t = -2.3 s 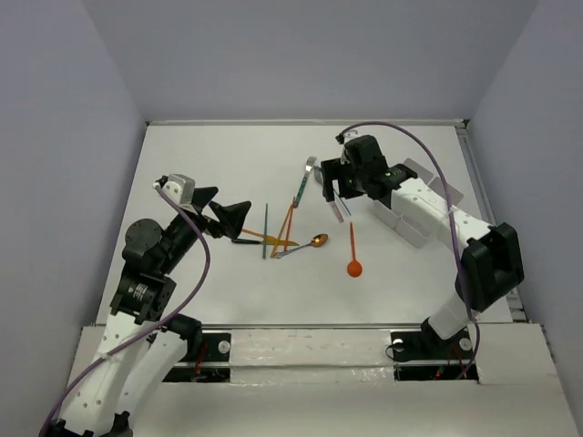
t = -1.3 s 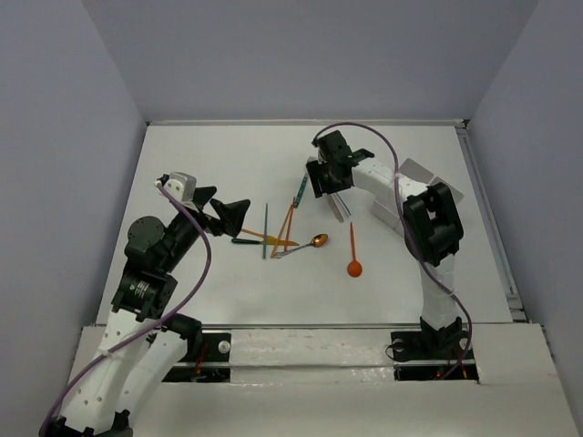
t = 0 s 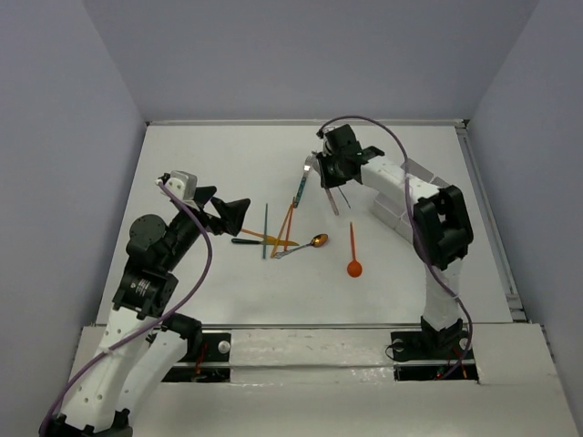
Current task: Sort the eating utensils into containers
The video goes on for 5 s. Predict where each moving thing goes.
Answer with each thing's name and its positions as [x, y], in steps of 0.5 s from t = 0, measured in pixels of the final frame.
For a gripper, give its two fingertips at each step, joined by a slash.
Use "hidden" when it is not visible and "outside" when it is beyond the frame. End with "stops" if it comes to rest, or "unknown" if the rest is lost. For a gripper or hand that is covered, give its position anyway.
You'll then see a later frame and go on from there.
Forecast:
silver fork with pinkish handle: [325, 186] [327, 192] [324, 215] [323, 213] [350, 182] [408, 142] [436, 142] [422, 153] [404, 172] stops
blue metallic fork: [332, 178] [336, 183] [331, 205] [332, 213] [337, 216] stops
right gripper: [324, 188]/[330, 186] [326, 196]/[331, 195] [319, 215]/[325, 214] [319, 215]/[325, 214] [346, 189]/[351, 190] [399, 155]/[403, 158] [421, 159]/[425, 161] [410, 163]/[417, 166] [386, 164]/[404, 168] [331, 199]/[348, 197] [330, 215]/[345, 212]

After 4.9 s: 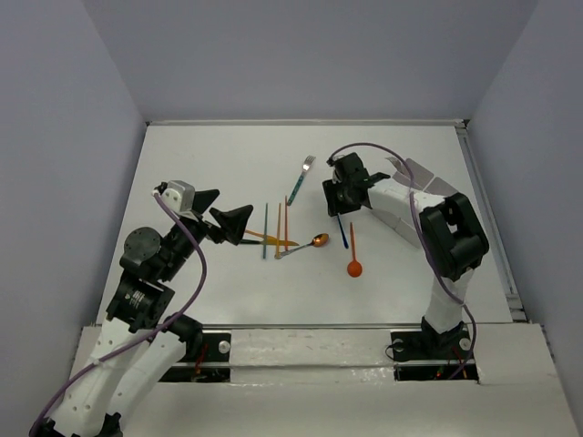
blue metallic fork: [337, 216] [337, 215] [368, 181] [426, 132] [421, 140] [415, 153] [404, 166] stops
silver fork with teal handle: [301, 179] [301, 179] [301, 179] [301, 179] [301, 179] [301, 179] [301, 179] [301, 179] [301, 180] [307, 182] [319, 184]
right gripper: [330, 216]/[346, 212] [333, 211]/[339, 210] [363, 185]/[368, 186] [416, 147]/[421, 151] [412, 156]/[417, 158] [407, 163]/[415, 166] [385, 161]/[400, 167] [303, 168]/[319, 171] [289, 176]/[305, 181] [300, 184]/[310, 186] [315, 189]/[320, 190]

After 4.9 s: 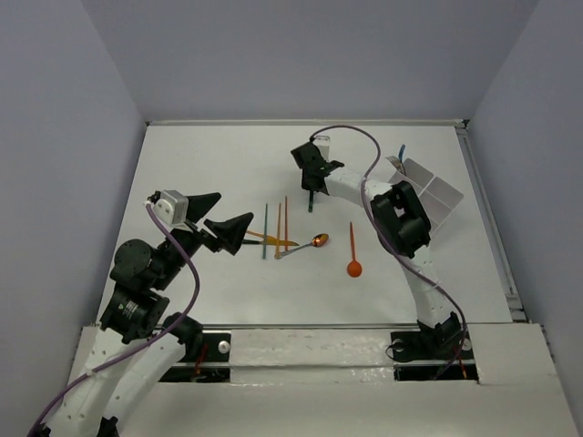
silver fork with teal handle: [312, 185] [360, 173] [411, 160] [431, 152] [429, 145] [429, 142] hidden hidden [412, 164] stops
right gripper: [309, 189]/[314, 190] [352, 183]/[357, 184] [398, 175]/[403, 177] [415, 170]/[421, 172] [413, 165]/[418, 167] [411, 164]/[418, 167] [405, 166]/[420, 171] [396, 172]/[411, 178] [361, 230]/[377, 235] [343, 251]/[361, 252] [340, 238]/[353, 238]

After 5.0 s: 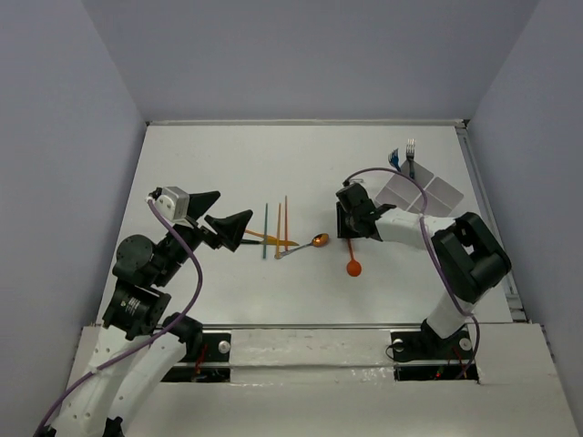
orange plastic spoon: [351, 253] [348, 253] [344, 258] [363, 253] [367, 251] [367, 251] [356, 262] [353, 272] [352, 279] [352, 277] [351, 266]
right gripper: [340, 238]/[353, 238] [335, 242]/[353, 244] [322, 272]/[338, 271] [340, 253]/[357, 255] [343, 242]/[360, 243] [342, 230]/[359, 231] [330, 252]/[341, 254] [332, 271]/[345, 273] [342, 282]/[360, 284] [338, 278]/[355, 281] [337, 268]/[354, 269]

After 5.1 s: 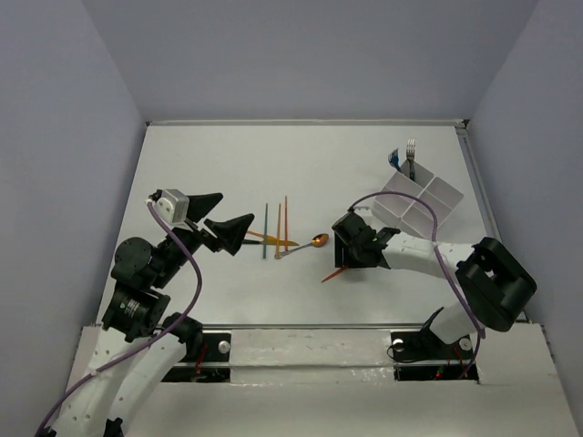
orange plastic spoon: [351, 265] [347, 257] [351, 255] [421, 173] [463, 156] hidden hidden hidden hidden [428, 188] [428, 188]
left gripper: [223, 194]/[254, 214] [223, 195]/[254, 216] [222, 195]/[253, 217] [226, 198]/[256, 221] [228, 204]/[257, 231] stops
right gripper: [337, 267]/[353, 268] [344, 260]/[350, 260] [349, 260]/[354, 260] [409, 190]/[414, 193] [440, 182]/[444, 185] [434, 187]/[439, 190] [420, 197]/[427, 200] [377, 220]/[387, 223] [335, 242]/[348, 247] [303, 256]/[317, 260] [296, 250]/[306, 254]

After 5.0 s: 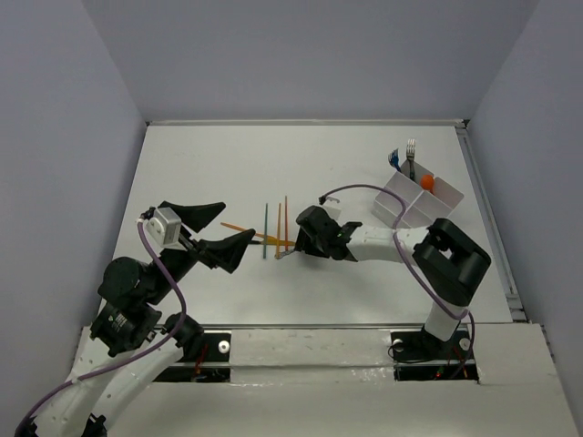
metal spoon with gold bowl: [304, 246] [308, 245] [314, 244] [323, 248] [323, 246] [379, 176] hidden hidden hidden hidden hidden
right gripper: [296, 249]/[305, 253] [299, 249]/[306, 252] [305, 249]/[310, 252] [322, 255]/[327, 255] [322, 251]/[327, 250] [370, 192]/[374, 195] [440, 177]/[445, 179] [434, 177]/[438, 180] [427, 182]/[434, 185] [422, 185]/[431, 189] [407, 182]/[423, 188]

